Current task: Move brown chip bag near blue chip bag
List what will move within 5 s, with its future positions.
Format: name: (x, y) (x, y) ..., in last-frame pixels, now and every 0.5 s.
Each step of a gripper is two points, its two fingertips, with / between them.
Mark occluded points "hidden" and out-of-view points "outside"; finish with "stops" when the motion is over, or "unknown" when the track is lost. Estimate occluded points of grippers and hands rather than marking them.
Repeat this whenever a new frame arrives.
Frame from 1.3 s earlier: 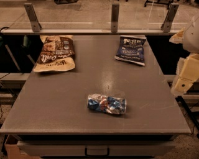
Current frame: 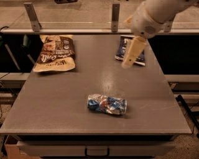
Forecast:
brown chip bag: (56, 54) (56, 54) (56, 54) (56, 54) (56, 54) (56, 54) (56, 53) (55, 53) (59, 50) (65, 46) (77, 42)
robot gripper: (126, 67)/(124, 63) (113, 63)/(111, 60) (100, 59)/(99, 56) (86, 56)/(85, 53) (72, 54)/(71, 51) (63, 54)/(62, 51) (60, 54)/(60, 50) (58, 53)/(58, 50) (64, 46)/(64, 44) (68, 39)/(68, 37) (79, 32)/(79, 31)

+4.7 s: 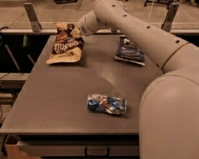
brown chip bag: (67, 44) (82, 42) (96, 41) (99, 43) (102, 44) (102, 47) stops
robot gripper: (70, 36)/(70, 35) (83, 32)/(83, 30) (97, 31)/(97, 29) (100, 33)/(99, 31) (102, 35)/(102, 33) (104, 40)/(103, 37) (109, 45)/(108, 42) (118, 44)/(117, 40) (127, 42)/(125, 39) (126, 36)/(124, 33) (125, 33)/(124, 30)

